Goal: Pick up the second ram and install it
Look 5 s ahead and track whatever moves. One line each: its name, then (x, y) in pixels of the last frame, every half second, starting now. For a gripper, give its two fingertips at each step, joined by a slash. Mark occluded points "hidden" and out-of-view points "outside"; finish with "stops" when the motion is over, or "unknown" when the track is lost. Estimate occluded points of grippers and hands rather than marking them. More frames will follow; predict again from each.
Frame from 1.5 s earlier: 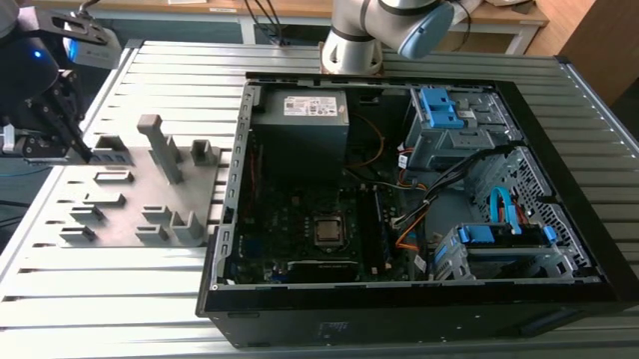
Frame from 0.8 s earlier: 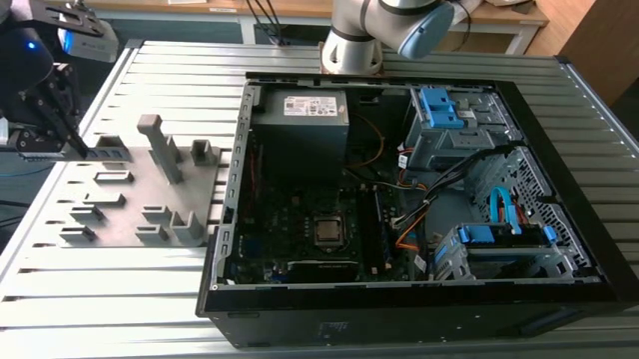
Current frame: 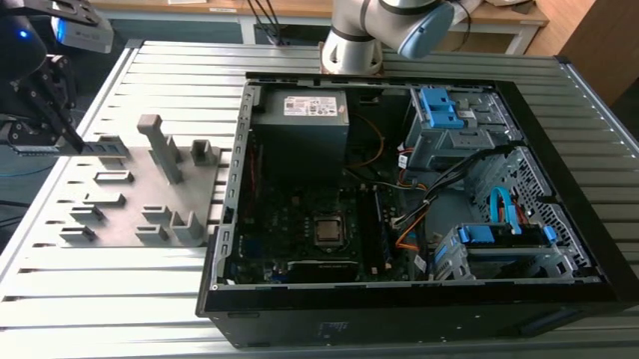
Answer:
blue RAM stick: (70, 149) (67, 145) (63, 142) (60, 139) (57, 135) (53, 131) (49, 128) (45, 125) (42, 122) (39, 118) (36, 114)
gripper: (74, 147)/(73, 150) (71, 144)/(70, 146) (69, 140)/(67, 142) (66, 137)/(65, 139) (63, 133)/(62, 136) (61, 130)/(60, 133) (58, 127)/(57, 129) (55, 123)/(54, 126) (53, 120)/(51, 122) (50, 116)/(49, 119) (47, 112)/(45, 114)

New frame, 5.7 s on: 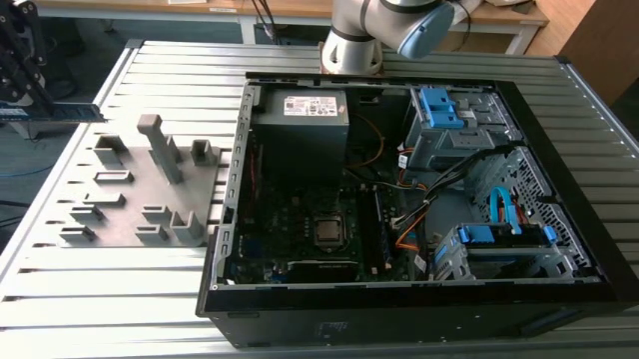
blue RAM stick: (34, 113) (40, 113) (52, 113) (66, 113) (77, 113) (89, 113) (98, 113) (107, 113) (117, 113) (129, 114) (138, 114)
gripper: (46, 110)/(44, 113) (49, 111)/(48, 113) (63, 111)/(62, 113) (77, 111)/(75, 113) (88, 111)/(87, 114) (98, 111)/(97, 114) (107, 111)/(106, 114) (118, 112)/(117, 114) (128, 112)/(126, 114) (138, 112)/(136, 114) (148, 112)/(147, 115)

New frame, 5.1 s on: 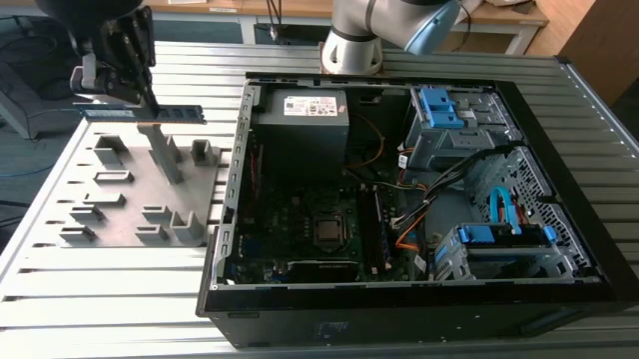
blue RAM stick: (140, 114) (150, 114) (160, 114) (169, 114) (177, 114) (186, 114) (194, 114) (202, 114) (210, 114) (220, 115) (230, 115)
gripper: (150, 112)/(149, 115) (160, 112)/(159, 115) (170, 112)/(169, 115) (177, 113)/(176, 115) (184, 113)/(183, 115) (193, 113)/(192, 115) (201, 113)/(201, 115) (210, 113)/(209, 115) (219, 113)/(218, 116) (228, 113)/(228, 116) (238, 113)/(237, 116)

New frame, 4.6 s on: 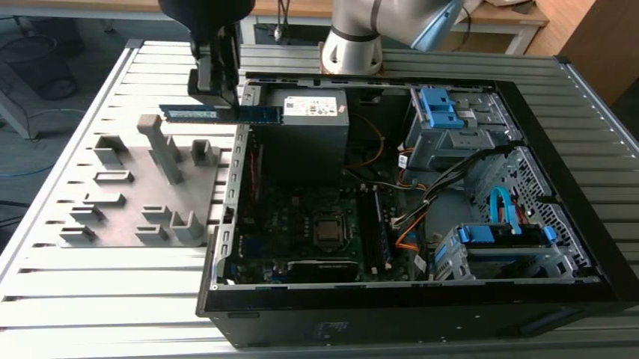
blue RAM stick: (222, 115) (232, 115) (242, 115) (252, 115) (261, 115) (272, 115) (282, 116) (291, 118) (299, 121) (306, 125) (306, 131)
gripper: (230, 113)/(230, 116) (240, 113)/(239, 116) (248, 114)/(248, 116) (258, 114)/(257, 116) (267, 114)/(267, 116) (277, 114)/(277, 116) (288, 114)/(288, 117) (297, 115)/(297, 117) (308, 118)/(308, 120) (312, 123)/(312, 126) (313, 130)/(313, 132)

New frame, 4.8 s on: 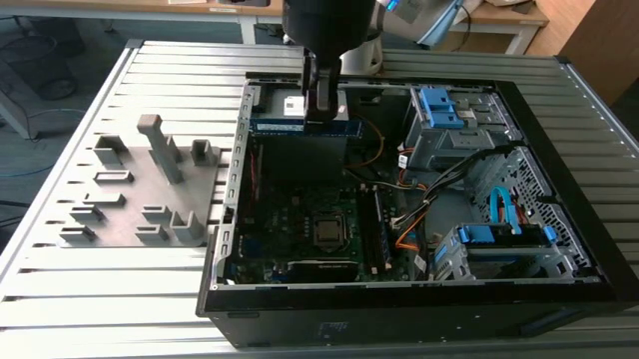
blue RAM stick: (307, 129) (306, 136) (307, 140) (307, 142) (307, 144) (306, 145) (306, 147) (306, 149) (306, 150) (306, 152) (311, 154)
gripper: (313, 127)/(313, 129) (313, 134)/(313, 136) (312, 139)/(313, 141) (312, 141)/(313, 143) (312, 142)/(312, 145) (312, 144)/(312, 146) (312, 145)/(312, 148) (312, 147)/(312, 149) (312, 149)/(312, 151) (312, 151)/(312, 154) (314, 155)/(314, 157)

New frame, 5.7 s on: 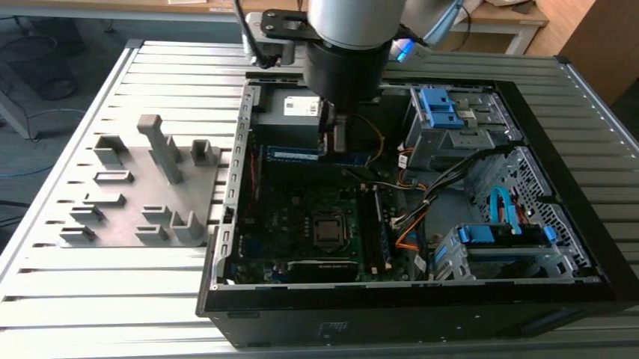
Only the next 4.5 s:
blue RAM stick: (318, 157) (323, 162) (329, 167) (332, 172) (333, 174) (334, 177) (334, 179) (334, 181) stops
gripper: (324, 156)/(324, 159) (335, 157)/(336, 160) (337, 165)/(337, 167) (339, 171)/(339, 173) (340, 174)/(340, 177) (341, 176)/(341, 179) (341, 179)/(341, 181) (341, 180)/(341, 183) stops

